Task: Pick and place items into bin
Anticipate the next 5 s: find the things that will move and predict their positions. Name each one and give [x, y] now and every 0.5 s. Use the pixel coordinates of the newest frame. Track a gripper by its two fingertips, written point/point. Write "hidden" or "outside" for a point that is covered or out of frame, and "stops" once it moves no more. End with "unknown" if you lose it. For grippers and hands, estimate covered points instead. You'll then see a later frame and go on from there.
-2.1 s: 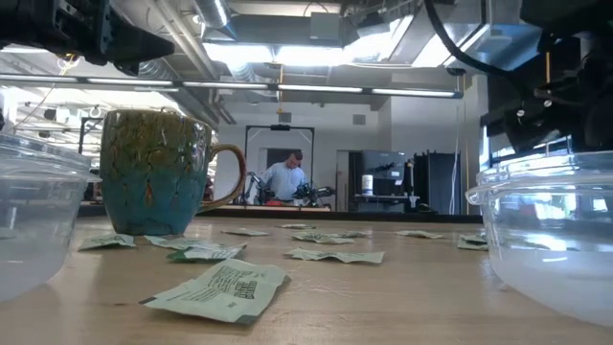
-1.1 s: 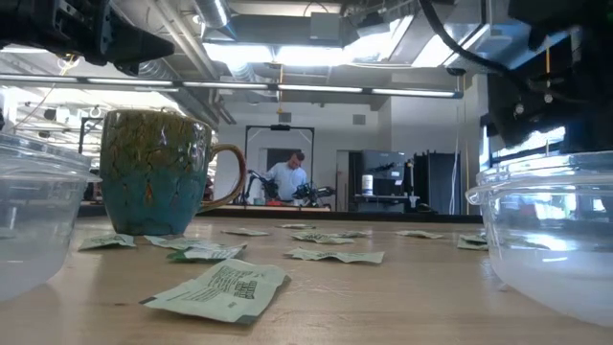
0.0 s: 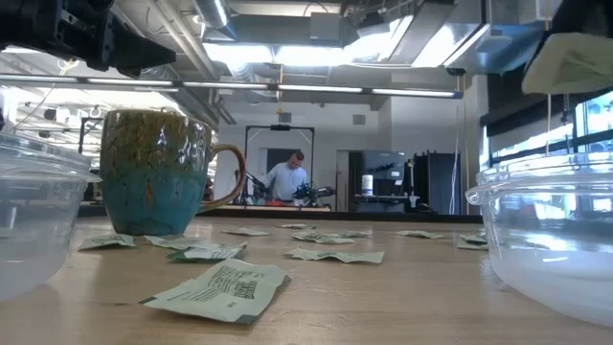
green sweetener packet: [488, 245] [488, 245] [488, 245] [488, 245] [488, 245] [488, 245] [488, 246] [486, 245] [517, 187] [548, 130] [573, 83]
robot's left gripper: [173, 57]/[173, 57] [175, 62]/[175, 62] [175, 62]/[175, 62] [174, 65]/[174, 65] [173, 68]/[173, 68] [171, 77]/[171, 77] stops
robot's right gripper: outside outside outside [608, 144]/[594, 152] [509, 184]/[503, 184] [509, 222]/[502, 220] [522, 247]/[513, 245] [527, 255]/[523, 254] [528, 219]/[528, 219] [572, 93]/[572, 93] outside

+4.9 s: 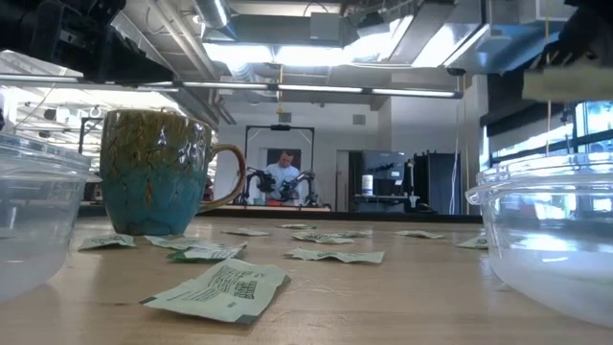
green sweetener packet: [573, 83] hidden hidden [607, 273] stops
green sweetener packet: [481, 242] [481, 242] [481, 242] [481, 242] [481, 242] [481, 243] [481, 244] [485, 225] [522, 122] hidden hidden
robot's right gripper: outside outside outside [539, 148]/[531, 154] [488, 197]/[482, 198] [493, 238]/[486, 237] [485, 252]/[480, 249] [488, 241]/[487, 240] [529, 116]/[528, 117] outside outside

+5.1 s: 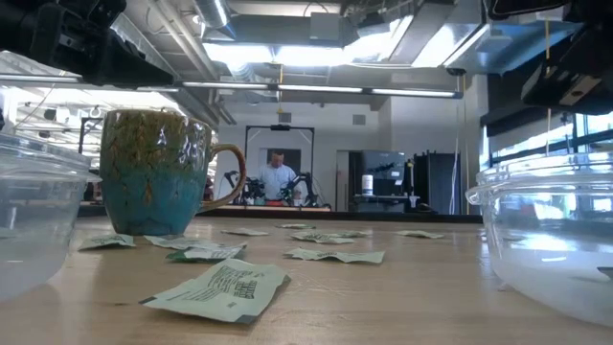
green sweetener packet: [504, 236] [504, 236] [504, 236] [504, 236] [504, 236] [504, 236] [514, 160] [526, 66] [542, 36] [565, 101] [587, 167]
robot's right gripper: outside outside [552, 120]/[546, 122] [495, 175]/[494, 174] [494, 226]/[495, 224] [499, 239]/[499, 237] [499, 233]/[499, 233] [464, 112]/[464, 112] [610, 23]/[609, 24] outside outside

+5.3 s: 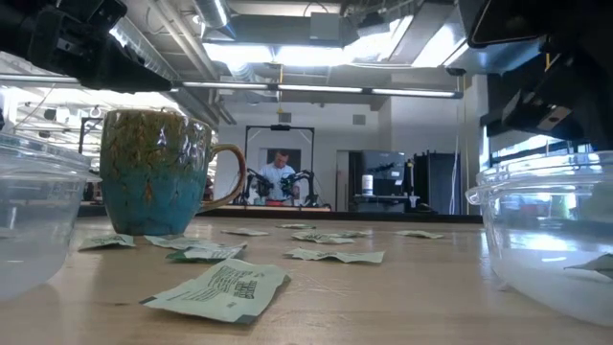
green sweetener packet: [601, 206] [595, 257] stops
green sweetener packet: [420, 234] [420, 234] [420, 234] [420, 234] [420, 234] [422, 234] [424, 234] [420, 231] [448, 178] [496, 92] [576, 161]
robot's right gripper: outside [590, 121]/[565, 134] [459, 117]/[452, 120] [410, 164]/[407, 165] [423, 223]/[421, 222] [441, 243]/[439, 241] [442, 243]/[442, 243] [435, 237]/[435, 237] [418, 209]/[418, 209] [492, 70]/[491, 70] outside

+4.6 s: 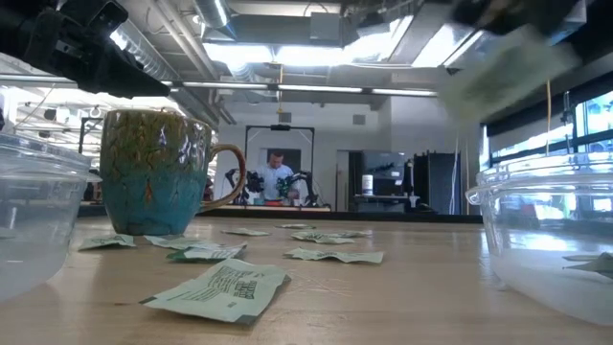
green sweetener packet: [506, 75] [594, 182] [600, 245] stops
green sweetener packet: [335, 256] [335, 256] [335, 256] [335, 256] [335, 256] [336, 252] [336, 247] [370, 128] [490, 168] [586, 209] [586, 251]
robot's right gripper: [550, 36]/[550, 36] outside outside [524, 62]/[499, 79] [365, 197]/[354, 196] [376, 262]/[365, 256] [375, 260]/[374, 259] [411, 119]/[411, 119] outside outside outside/[609, 173]

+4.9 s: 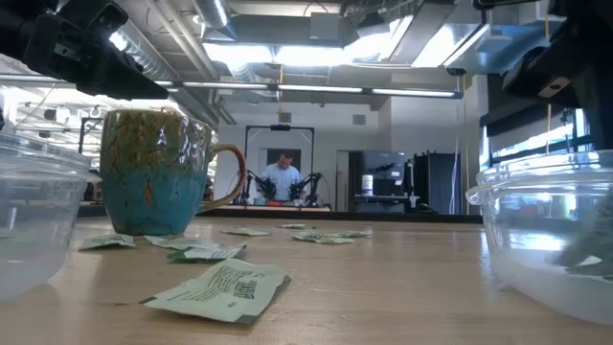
green sweetener packet: [586, 247] [586, 264] stops
green sweetener packet: [323, 238] [323, 238] [323, 238] [323, 238] [323, 237] [322, 236] [370, 196] [487, 131] [592, 199] [588, 252] [588, 252]
robot's left gripper: [165, 95]/[165, 95] [165, 95]/[165, 95] [165, 95]/[165, 95] [165, 95]/[165, 95] [165, 95]/[165, 95] [165, 95]/[165, 95] [165, 95]/[165, 95] [165, 96]/[165, 96] [165, 95]/[165, 95] [166, 74]/[164, 73] [149, 37]/[134, 29]
robot's right gripper: outside [486, 113]/[475, 120] [351, 173]/[348, 174] [338, 228]/[336, 226] [338, 241]/[337, 238] [343, 261]/[343, 261] [352, 185]/[352, 185] [567, 94]/[567, 94] outside outside [528, 64]/[509, 75]

